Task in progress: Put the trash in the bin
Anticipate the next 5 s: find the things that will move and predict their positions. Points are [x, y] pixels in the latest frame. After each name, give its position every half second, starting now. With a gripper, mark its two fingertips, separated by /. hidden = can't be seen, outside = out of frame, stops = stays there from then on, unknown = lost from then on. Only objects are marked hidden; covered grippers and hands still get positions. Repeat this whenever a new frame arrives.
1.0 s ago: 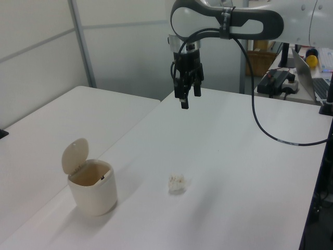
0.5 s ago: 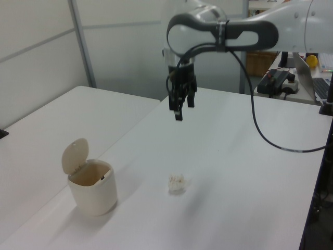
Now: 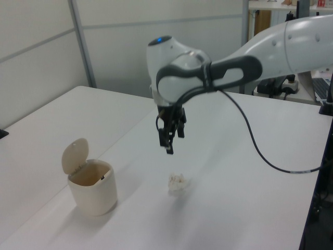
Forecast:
crumpled white paper ball: [177, 183] [177, 183] [177, 183] [176, 182] [165, 167] [143, 150] [113, 160] hidden hidden hidden hidden
gripper: [181, 138]/[171, 153] [179, 159]/[169, 177] [183, 177]/[174, 196] [182, 183]/[174, 197] [170, 177]/[167, 183] [145, 145]/[140, 148] [112, 160]/[106, 164] [109, 162]/[92, 170] [122, 159]/[99, 172] [163, 145]/[148, 163] [191, 118]/[179, 133]

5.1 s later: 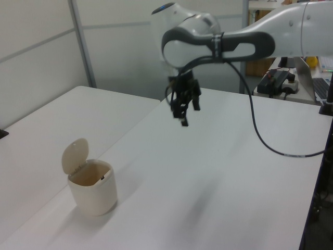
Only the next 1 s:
gripper: [197, 112]/[185, 127] [209, 100]/[197, 114] [209, 101]/[197, 115]

